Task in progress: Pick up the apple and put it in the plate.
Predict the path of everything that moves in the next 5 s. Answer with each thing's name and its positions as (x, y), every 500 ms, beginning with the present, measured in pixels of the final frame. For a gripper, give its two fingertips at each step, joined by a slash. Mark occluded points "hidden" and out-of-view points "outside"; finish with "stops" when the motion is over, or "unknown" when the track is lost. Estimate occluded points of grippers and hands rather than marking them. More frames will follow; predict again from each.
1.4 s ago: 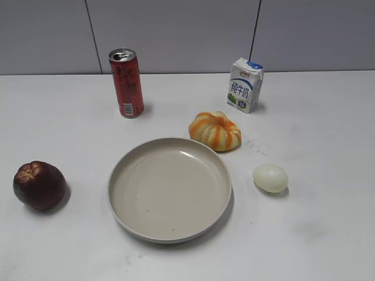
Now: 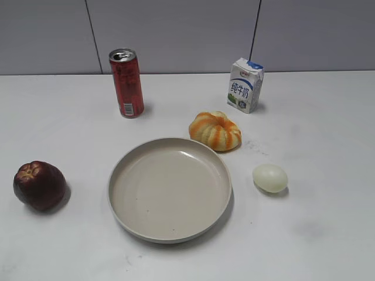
dark red apple: (39, 186) (39, 186) (39, 186) (39, 186) (37, 177) (90, 147) (151, 149) (173, 179) stops
robot's left gripper: outside outside (15, 141)/(42, 156) (21, 167)/(46, 182) (22, 173)/(43, 186) (76, 114)/(94, 132) (164, 149)/(178, 172) (163, 162)/(179, 189) (132, 107)/(154, 130) outside/(17, 104) outside

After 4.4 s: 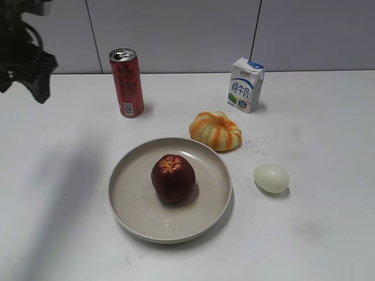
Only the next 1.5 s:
robot's left gripper: (7, 88)/(38, 99) outside outside outside

